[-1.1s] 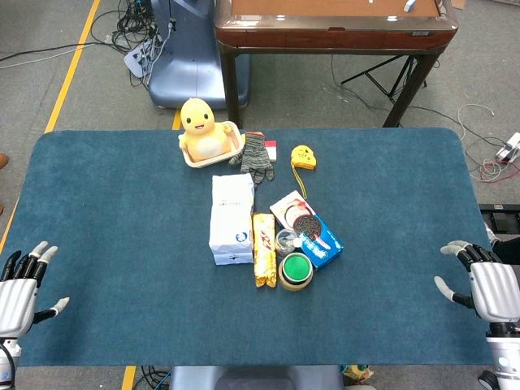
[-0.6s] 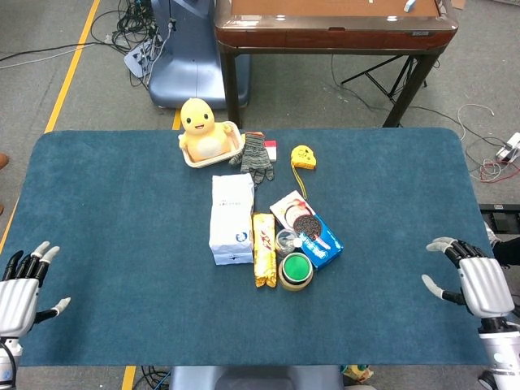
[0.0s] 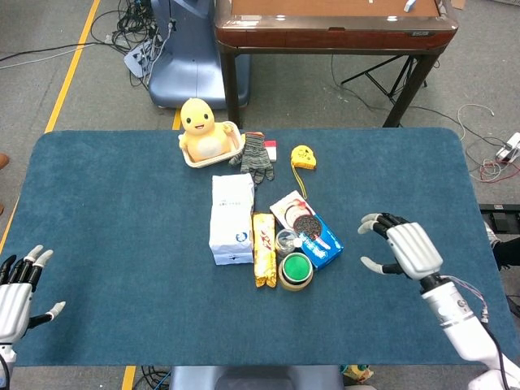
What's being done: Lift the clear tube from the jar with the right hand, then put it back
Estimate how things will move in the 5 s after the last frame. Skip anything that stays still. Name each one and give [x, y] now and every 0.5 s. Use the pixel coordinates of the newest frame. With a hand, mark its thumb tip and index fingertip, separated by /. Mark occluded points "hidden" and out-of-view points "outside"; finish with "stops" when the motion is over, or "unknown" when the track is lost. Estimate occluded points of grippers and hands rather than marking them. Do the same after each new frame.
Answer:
clear tube with white cap: [291, 243] [291, 243] [291, 243] [291, 243] [291, 243] [290, 243] [290, 238] [301, 228] [328, 217] [339, 214] [350, 211]
left robot hand: [64, 303]/[52, 251] [63, 305]/[50, 253] [62, 305]/[49, 253] [62, 304]/[50, 252] [63, 302]/[50, 251] [62, 303]/[49, 251] [61, 303]/[47, 252] [64, 301]/[50, 250] [69, 299]/[56, 248] [71, 300]/[59, 248] [74, 299]/[63, 248]
right robot hand: [362, 258]/[359, 232] [318, 254]/[315, 232] [299, 251]/[296, 232] [292, 250]/[290, 235] [292, 249]/[289, 236] [289, 249]/[288, 237] [288, 245]/[288, 232] [299, 234]/[298, 223] [327, 223]/[326, 213] [338, 220]/[338, 210] [348, 217]/[349, 206]

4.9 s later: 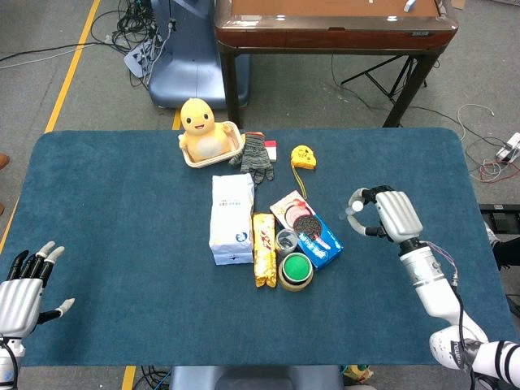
clear tube with white cap: [351, 210] [345, 214] [345, 215] [345, 215] [341, 217] [325, 220] [303, 221] [292, 224] [289, 227] stops
right robot hand: [349, 216]/[350, 206] [343, 220]/[343, 209] [342, 220]/[342, 210] [343, 221]/[343, 210] [340, 223]/[339, 213] [325, 225]/[324, 214] [303, 227]/[301, 216] [292, 230]/[290, 218] [290, 236]/[288, 215] [316, 239]/[316, 204] [353, 239]/[355, 202]

